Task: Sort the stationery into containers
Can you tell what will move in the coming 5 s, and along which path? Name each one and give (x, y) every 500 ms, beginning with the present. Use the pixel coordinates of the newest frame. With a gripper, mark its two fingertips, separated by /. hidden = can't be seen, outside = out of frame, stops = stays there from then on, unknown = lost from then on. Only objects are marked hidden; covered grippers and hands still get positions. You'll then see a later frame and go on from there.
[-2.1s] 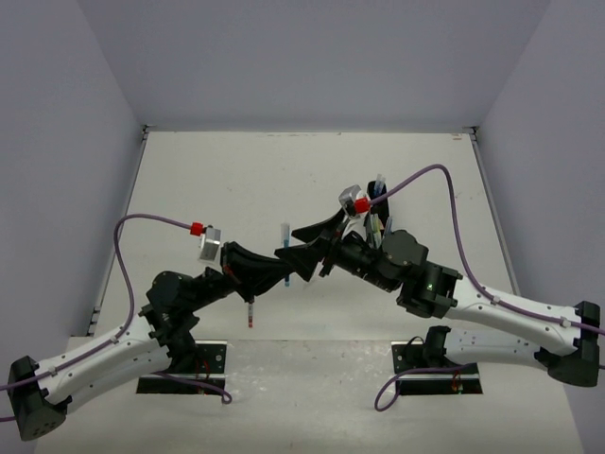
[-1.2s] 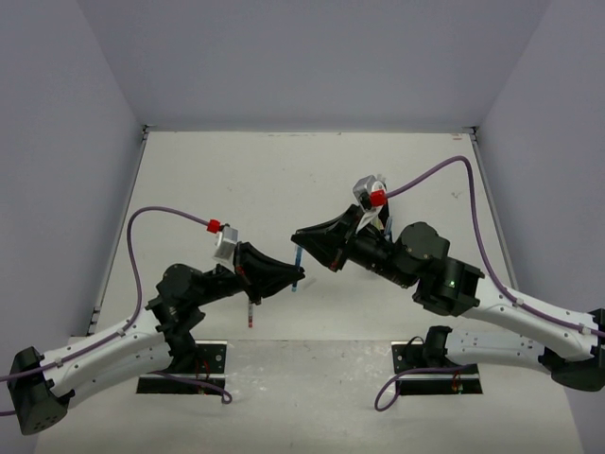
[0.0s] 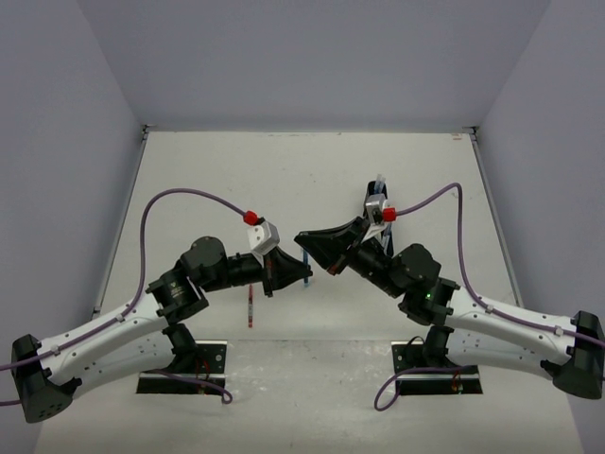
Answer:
blue pen: (305, 258) (300, 259) (303, 258) (306, 258) (306, 261) (306, 264) (306, 264) (318, 246) (352, 208) (385, 187) (378, 191)
robot's left gripper: (311, 267)/(312, 267) (302, 264)/(302, 265) (308, 269)/(308, 269) (309, 266)/(309, 266) (309, 273)/(309, 273) (308, 274)/(308, 274) (308, 273)/(308, 274) (307, 259)/(310, 287) (266, 237)/(292, 245) (241, 246)/(271, 248) (232, 257)/(264, 255)
robot's right gripper: (295, 239)/(296, 237) (299, 240)/(300, 239) (303, 239)/(305, 237) (314, 256)/(325, 245) (313, 253)/(321, 242) (309, 245)/(310, 244) (312, 246)/(313, 244) (318, 231)/(319, 230) (370, 184)/(372, 184) (397, 160)/(399, 160) (382, 173)/(391, 174)

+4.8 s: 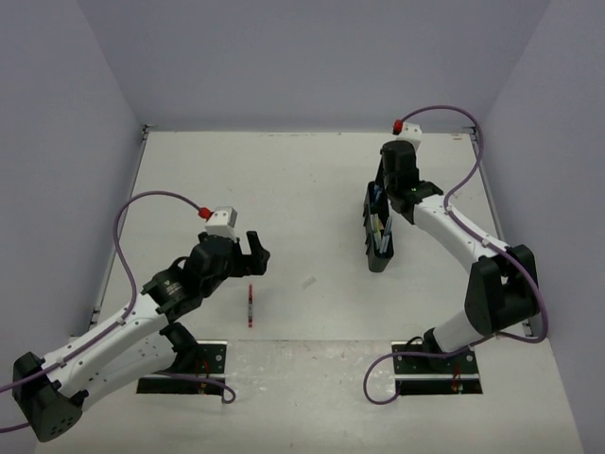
red pen: (251, 305) (251, 305) (251, 305) (251, 305) (252, 310) (249, 259) (246, 253) (244, 258) (243, 262) (248, 264) (250, 266)
robot's left gripper: (235, 252)/(267, 252) (229, 280)/(258, 274) (235, 304)/(257, 301) (245, 303)/(252, 303) (253, 304)/(253, 304) (251, 250)/(251, 250) (239, 255)/(239, 255) (241, 258)/(241, 258) (246, 260)/(246, 260) (251, 261)/(251, 261) (252, 262)/(252, 262)
robot's right gripper: (386, 170)/(388, 170) (377, 178)/(395, 181) (361, 187)/(380, 188) (351, 203)/(369, 202) (333, 224)/(362, 220) (304, 259)/(332, 265) (300, 270)/(318, 278) (309, 283)/(319, 288) (309, 285)/(315, 288) (309, 283)/(316, 287) (315, 282)/(321, 286)

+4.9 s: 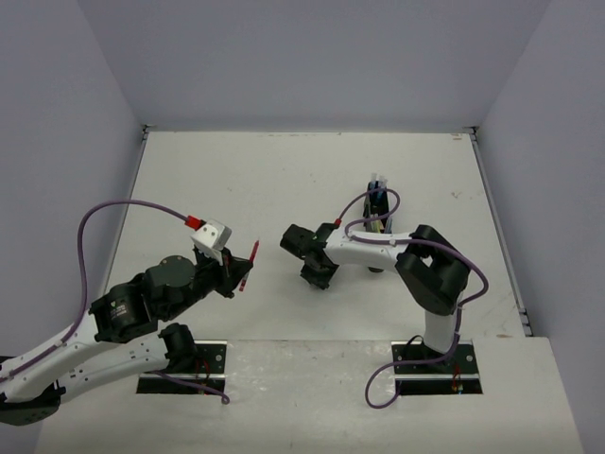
red pen: (249, 266) (262, 269) (276, 272) (286, 271) (296, 270) (297, 268) (297, 266) (299, 262) (302, 256) stops
clear pen cap: hidden hidden (325, 216) (317, 220) (305, 227) (301, 230) (299, 233) (300, 235) (303, 230) (305, 229) (308, 232)
robot's left gripper: (252, 262)/(252, 262) (254, 263)/(254, 263) (271, 268)/(271, 268) (298, 269)/(298, 269) (298, 267)/(298, 267) (299, 267)/(299, 267) (297, 264)/(297, 264) (298, 262)/(298, 262) (302, 256)/(302, 256) (312, 263)/(312, 264) (309, 264)/(310, 265)
robot's right gripper: (315, 282)/(321, 286) (318, 283)/(319, 283) (321, 233)/(323, 233) (310, 220)/(311, 219) (303, 229)/(304, 228) (297, 234)/(298, 233) (297, 237)/(298, 236) (297, 241)/(297, 239) (295, 250)/(296, 248) (296, 248)/(297, 247) (294, 250)/(307, 230)

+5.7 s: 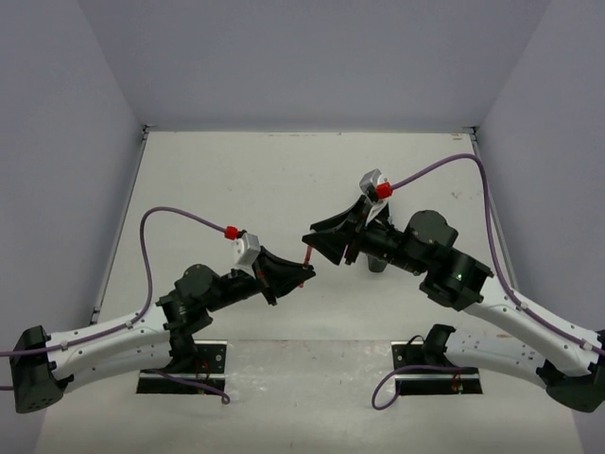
red pen: (306, 260) (306, 261) (305, 254) (306, 250) (308, 255) (308, 257) (309, 257) (309, 259) (309, 258) (314, 258) (322, 257)
robot's left gripper: (314, 269)/(314, 269) (313, 270)/(313, 271) (311, 263)/(311, 264) (312, 255)/(313, 255) (314, 263)/(314, 263) (315, 264)/(315, 265) (315, 264)/(315, 265) (316, 265)/(316, 265) (311, 267)/(311, 267) (321, 271)/(321, 272) (314, 259)/(326, 283)
robot's right gripper: (304, 236)/(310, 226) (305, 236)/(307, 233) (300, 236)/(302, 234) (300, 228)/(301, 226) (304, 255)/(316, 240) (311, 241)/(321, 229) (309, 238)/(316, 231) (311, 234)/(312, 233) (309, 238)/(310, 237) (303, 251)/(309, 246) (312, 247)/(314, 245)

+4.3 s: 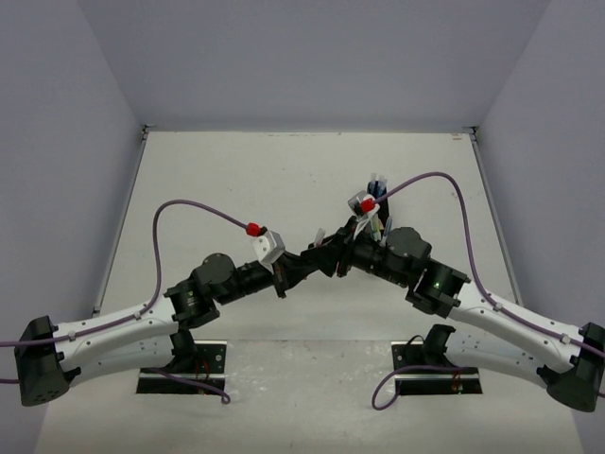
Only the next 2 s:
red pen: (313, 253) (317, 264) (336, 240) (386, 187) (382, 194)
robot's left gripper: (319, 263)/(319, 264) (320, 272)/(320, 273) (290, 243)/(315, 264) (256, 249)/(289, 260) (247, 250)/(280, 261)
robot's right gripper: (302, 252)/(309, 246) (311, 247)/(312, 246) (340, 214)/(342, 213) (397, 162)/(399, 163) (383, 175)/(398, 178)

